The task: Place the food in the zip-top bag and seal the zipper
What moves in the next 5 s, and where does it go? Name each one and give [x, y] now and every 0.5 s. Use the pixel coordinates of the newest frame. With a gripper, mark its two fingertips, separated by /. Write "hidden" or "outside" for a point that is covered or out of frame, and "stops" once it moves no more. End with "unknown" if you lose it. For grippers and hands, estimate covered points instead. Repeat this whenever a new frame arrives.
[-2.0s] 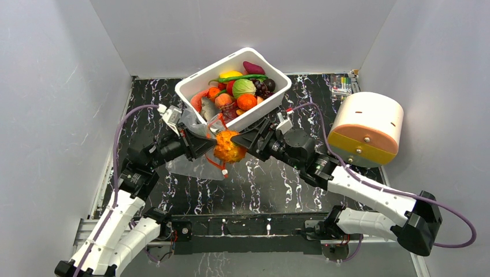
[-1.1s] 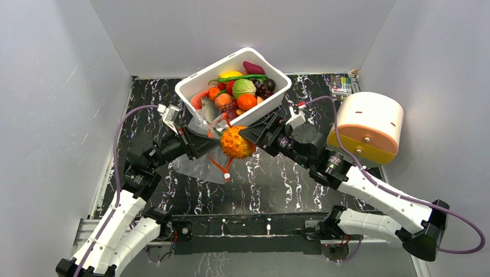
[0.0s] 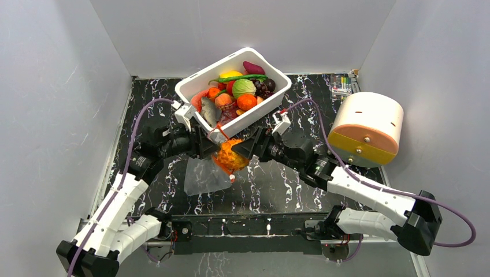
spiky orange toy fruit: [231, 155] [229, 162] [227, 167] [224, 166] [223, 157] [224, 156] [223, 163] [222, 169] stops
clear zip-top bag with red zipper: [210, 162] [205, 175] [200, 183] [196, 178] [203, 166] [213, 158] [216, 158] [218, 159] [217, 159] [219, 159] [221, 161]
robot's left gripper: [213, 144]/[219, 147] [202, 142]/[212, 145] [204, 147]/[213, 149] [211, 153]/[211, 153] [219, 139]/[219, 139] [222, 138]/[222, 138] [221, 137]/[221, 137] [223, 138]/[223, 138] [223, 140]/[223, 140] [214, 137]/[214, 137] [215, 138]/[215, 138]
robot's right gripper: [234, 148]/[245, 148] [227, 159]/[238, 157] [225, 162]/[237, 158] [223, 164]/[235, 160] [224, 145]/[236, 147] [218, 150]/[232, 152] [232, 157]/[250, 153] [241, 159]/[253, 156] [242, 158]/[243, 157] [242, 152]/[242, 152] [241, 153]/[245, 153]

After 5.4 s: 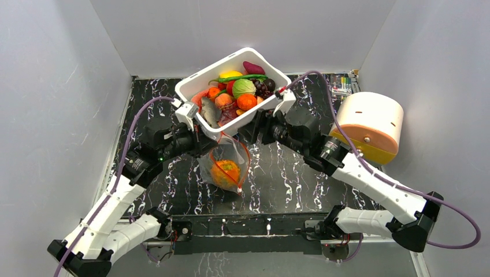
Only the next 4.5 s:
robot's right gripper: [240, 129]/[253, 126] [236, 110]/[258, 104] [236, 102]/[257, 98] [234, 107]/[253, 102] [237, 107]/[250, 103] [244, 104]/[252, 101] [237, 106]/[257, 100] [232, 103]/[251, 97] [234, 106]/[249, 100] [240, 100]/[256, 95]

